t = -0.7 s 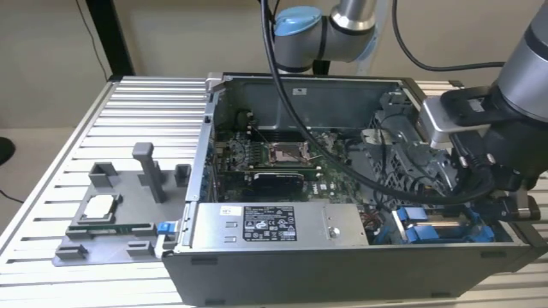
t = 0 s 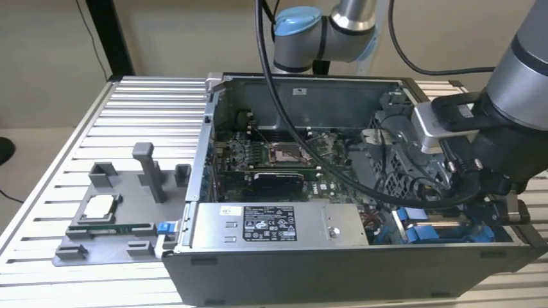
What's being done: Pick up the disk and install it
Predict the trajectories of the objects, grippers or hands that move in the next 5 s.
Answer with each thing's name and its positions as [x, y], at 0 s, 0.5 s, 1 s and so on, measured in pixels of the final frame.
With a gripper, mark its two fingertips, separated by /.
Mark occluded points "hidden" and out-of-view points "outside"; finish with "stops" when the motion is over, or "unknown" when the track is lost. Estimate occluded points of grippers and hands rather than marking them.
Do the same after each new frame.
black robot gripper: [462, 212]/[458, 206] [458, 212]/[454, 206] [454, 212]/[451, 206] [453, 213]/[449, 207] [452, 214]/[448, 208] stops

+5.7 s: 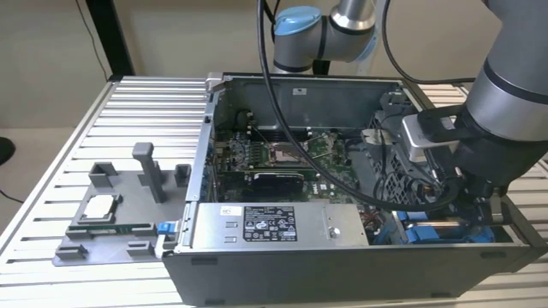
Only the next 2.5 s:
black robot gripper: [450, 218]/[446, 212] [450, 218]/[446, 212] [453, 213]/[449, 207] [458, 205]/[455, 199] [462, 201]/[459, 195] [467, 196]/[463, 190]

